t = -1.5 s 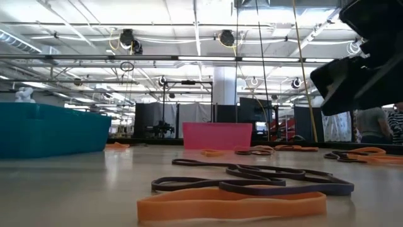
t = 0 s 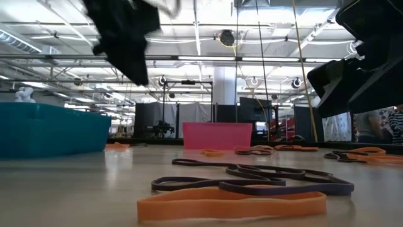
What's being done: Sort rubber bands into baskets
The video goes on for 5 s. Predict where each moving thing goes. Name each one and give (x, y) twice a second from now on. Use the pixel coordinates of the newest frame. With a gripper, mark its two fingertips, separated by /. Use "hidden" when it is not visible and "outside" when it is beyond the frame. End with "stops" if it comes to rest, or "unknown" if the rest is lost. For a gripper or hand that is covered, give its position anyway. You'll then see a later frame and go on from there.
orange rubber band: (118, 145) (118, 145) (118, 145) (119, 143) (127, 132) (130, 113) hidden hidden hidden hidden hidden
robot's left gripper: (142, 85)/(147, 85) (131, 123)/(137, 124) (118, 138)/(124, 141) (112, 148)/(117, 151) (120, 137)/(120, 137) (131, 112)/(131, 112) (38, 80)/(38, 80) outside outside outside (201, 39)/(209, 38)
robot's right gripper: (347, 109)/(319, 114) (355, 140)/(329, 141) (358, 168)/(333, 165) (358, 168)/(333, 165) (358, 168)/(333, 165) (358, 167)/(333, 165) (354, 158)/(329, 157) (351, 152)/(326, 153) (349, 146)/(324, 148) (373, 123)/(340, 130) outside/(395, 125)

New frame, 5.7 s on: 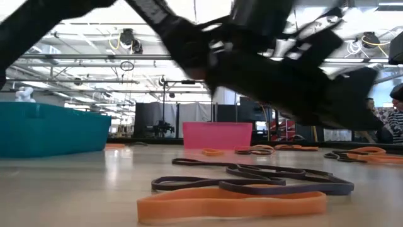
orange rubber band: (378, 159) (378, 159) (378, 159) (387, 158) (389, 92) (191, 66) hidden hidden hidden hidden hidden
robot's left gripper: (371, 120)/(385, 121) (392, 137)/outside (387, 152)/(399, 156) (387, 158)/(398, 162) (398, 95)/(398, 95) (196, 81)/(196, 81) outside outside outside outside outside
robot's right gripper: outside outside outside outside outside outside outside/(389, 108) (384, 79)/(356, 87) (388, 89)/(359, 94) (389, 88)/(358, 93) (386, 83)/(357, 89)

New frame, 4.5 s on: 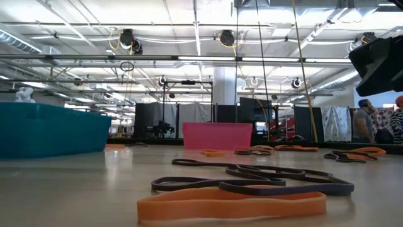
orange rubber band: (254, 149) (254, 149) (254, 149) (254, 149) (254, 149) (255, 148) (261, 142) (266, 136) hidden hidden hidden
dark purple rubber band: (253, 153) (253, 153) (253, 153) (253, 153) (253, 153) (254, 152) (258, 151) (261, 150) (271, 153) stops
robot's left gripper: outside outside (278, 85)/(287, 85) (271, 113)/(278, 111) (279, 131)/(287, 131) (271, 141)/(279, 142) (271, 148)/(278, 150) (278, 140)/(278, 140) (245, 67)/(245, 67) (91, 48)/(91, 48) outside
robot's right gripper: (389, 88)/(358, 93) (386, 83)/(357, 89) (358, 81)/(343, 82) (363, 106)/(350, 105) (370, 108)/(355, 109) (375, 104)/(359, 107) stops

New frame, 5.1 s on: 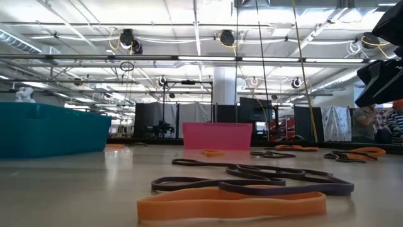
orange rubber band: (289, 148) (289, 148) (289, 148) (289, 148) (289, 148) (289, 148) (283, 116) (287, 89) (313, 85) (324, 91) (326, 97)
robot's left gripper: outside outside (92, 37)/(88, 28) (198, 89)/(196, 86) (232, 32)/(232, 23) (237, 53)/(239, 48) (238, 51)/(239, 46) (242, 42)/(245, 33) (276, 60)/(283, 58) (297, 71)/(306, 72) (295, 79)/(305, 79)
robot's right gripper: (374, 101)/(358, 104) (348, 98)/(339, 101) (316, 83)/(319, 85) (298, 117)/(304, 119) (282, 140)/(289, 142) (283, 147)/(287, 148) (276, 122)/(276, 122) (275, 82)/(275, 82) (295, 82)/(295, 82) (302, 93)/(302, 93) (300, 93)/(300, 93)

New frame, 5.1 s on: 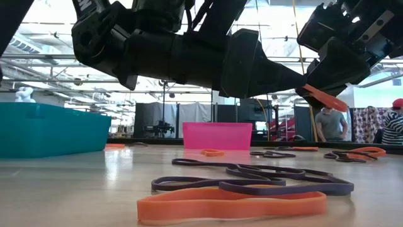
orange rubber band: (325, 98) (324, 97) (316, 107) (220, 61) hidden hidden hidden hidden hidden hidden hidden
robot's left gripper: (295, 78)/(305, 79) (297, 80)/(302, 81) (298, 85)/(299, 85) (267, 48)/(267, 47) outside outside outside outside (107, 71)/(107, 67) (239, 96)/(241, 91) (254, 121)/(259, 119)
robot's right gripper: (300, 93)/(300, 93) (300, 93)/(300, 93) (301, 91)/(300, 92) (318, 76)/(304, 86) (337, 108)/(321, 115) (346, 122)/(331, 128) (346, 122)/(330, 128) (358, 128)/(343, 133) (369, 147)/(362, 146) (367, 143)/(365, 140) (368, 147)/(366, 144)

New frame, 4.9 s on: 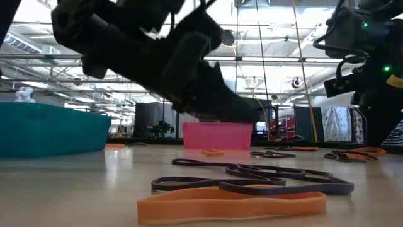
orange rubber band: (366, 153) (373, 154) (368, 153) (379, 157) (379, 157) (379, 157) hidden (340, 87) (213, 63) hidden hidden
robot's left gripper: (254, 117)/(258, 115) (260, 110)/(265, 106) (264, 100)/(270, 96) (290, 89)/(298, 83) (391, 116)/outside outside (398, 159)/outside (398, 90)/(399, 91) (247, 70)/(247, 70) outside outside
robot's right gripper: (373, 148)/(370, 145) (388, 150)/(384, 148) (394, 135)/(383, 142) (388, 117)/(374, 127) (372, 76)/(362, 85) (376, 73)/(365, 82) (375, 71)/(364, 80) (375, 70)/(365, 80) (376, 74)/(365, 83) (375, 85)/(363, 93) (368, 84)/(355, 93)

